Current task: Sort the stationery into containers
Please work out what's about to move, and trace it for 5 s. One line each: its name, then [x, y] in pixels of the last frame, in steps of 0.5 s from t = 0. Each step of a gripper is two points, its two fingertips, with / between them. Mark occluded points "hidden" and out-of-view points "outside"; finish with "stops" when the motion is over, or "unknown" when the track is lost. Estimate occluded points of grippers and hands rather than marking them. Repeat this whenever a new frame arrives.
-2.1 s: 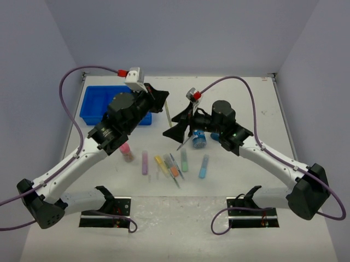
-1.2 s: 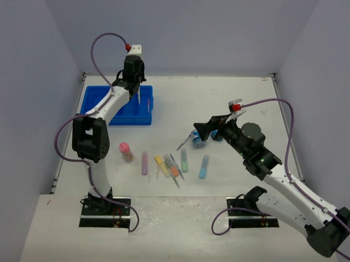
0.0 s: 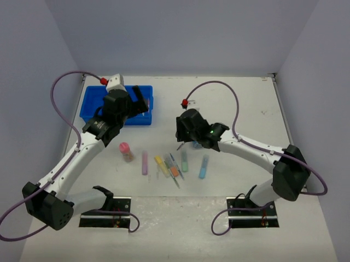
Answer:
blue pen: [177, 166] [177, 166] [177, 166] [183, 161] [191, 155] [199, 148] [200, 147] [201, 148] [201, 148] [210, 142] [218, 138]
robot's left gripper: [127, 107]/[146, 101] [119, 126]/[139, 123] [121, 132]/[141, 131] [122, 132]/[142, 131] [138, 150]/[156, 150] [150, 171]/[157, 172] [153, 174]/[157, 175] [155, 174]/[157, 174] [164, 178]/[164, 178] [177, 188]/[177, 188] [190, 186]/[190, 186]
robot's right gripper: [177, 135]/[185, 134] [176, 160]/[180, 158] [177, 166]/[180, 164] [176, 166]/[177, 165] [191, 144]/[191, 144] [200, 144]/[201, 143] [199, 145]/[200, 145] [200, 146]/[201, 146] [201, 145]/[202, 145] [206, 142]/[207, 142] [218, 137]/[219, 137]

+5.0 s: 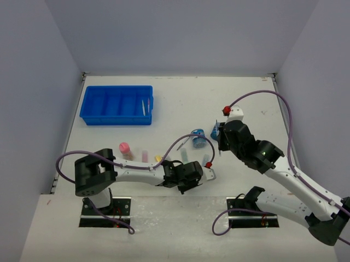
robot's left gripper: [189, 186]/[189, 187] [192, 185]/[192, 186] [191, 172]/[195, 184] [182, 163]/[198, 172] [184, 173]/[192, 172] [176, 175]/[185, 174] [178, 174]/[187, 173] [180, 175]/[187, 174] [183, 174]/[185, 174] [191, 176]/[192, 177] [189, 177]/[192, 181]

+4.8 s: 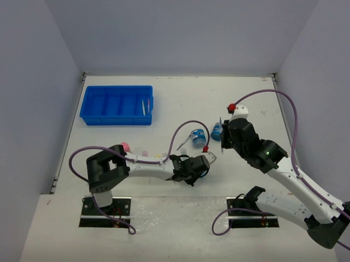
robot's left gripper: [192, 178]/[193, 179] [184, 174]/[193, 183] [180, 172]/[196, 180] [188, 170]/[201, 168] [182, 176]/[194, 173] [183, 179]/[194, 176] [185, 178]/[193, 176] [185, 178]/[193, 176] [187, 178]/[191, 177] [184, 177]/[190, 176] [180, 171]/[186, 172]

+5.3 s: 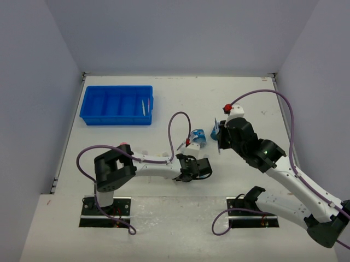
blue pen: [217, 136] [217, 136] [217, 136] [222, 134] [226, 133] stops
robot's left gripper: [183, 171]/[185, 172] [180, 170]/[185, 172] [180, 170]/[186, 176] [187, 175]/[188, 176] [188, 176]/[190, 182] [186, 170]/[192, 181] [178, 171]/[184, 181] [181, 173]/[186, 183] [182, 175]/[185, 181] stops
robot's right gripper: [217, 135]/[218, 135] [217, 135]/[218, 135] [217, 136]/[218, 136] [221, 133]/[222, 133] [227, 132]/[228, 132] stops

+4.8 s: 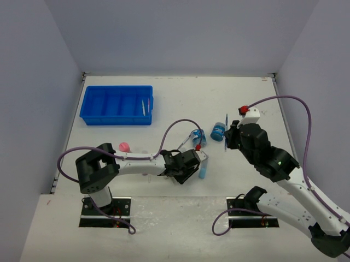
blue pen: [226, 133] [226, 133] [226, 133] [227, 133] [233, 132] [244, 132] stops
robot's left gripper: [181, 175]/[185, 180] [180, 174]/[185, 177] [178, 177]/[184, 179] [176, 175]/[189, 180] [181, 163]/[191, 179] [177, 163]/[179, 179] [180, 170]/[181, 178] [182, 176]/[182, 184] [184, 175]/[184, 182] stops
robot's right gripper: [226, 132]/[227, 132] [226, 132]/[227, 132] [226, 132]/[227, 132] [226, 132]/[227, 132] [231, 131]/[232, 131] [244, 131]/[245, 131] stops

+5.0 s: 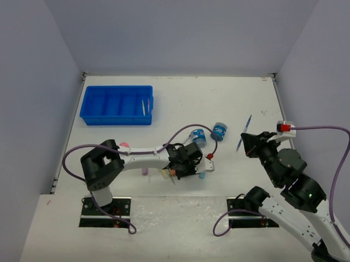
blue pen: [244, 133] [226, 135] [186, 149] [185, 148] [184, 148] [184, 148] [184, 148] [184, 148] [184, 148] [183, 145] [180, 140]
robot's left gripper: [185, 175]/[185, 175] [180, 120]/[180, 120] [174, 116]/[174, 116] [176, 119]/[176, 119] [178, 121]/[178, 122] [178, 122]/[178, 123] [178, 122]/[178, 122] [177, 120]/[177, 120] stops
robot's right gripper: [243, 133]/[244, 133] [226, 135]/[227, 135] [186, 149]/[186, 148] [184, 149]/[185, 148] [184, 148]/[184, 148] [184, 148]/[184, 147] [184, 148]/[184, 148] [184, 150]/[184, 149] [184, 148]/[184, 148] [184, 146]/[184, 145] [180, 141]/[180, 141]

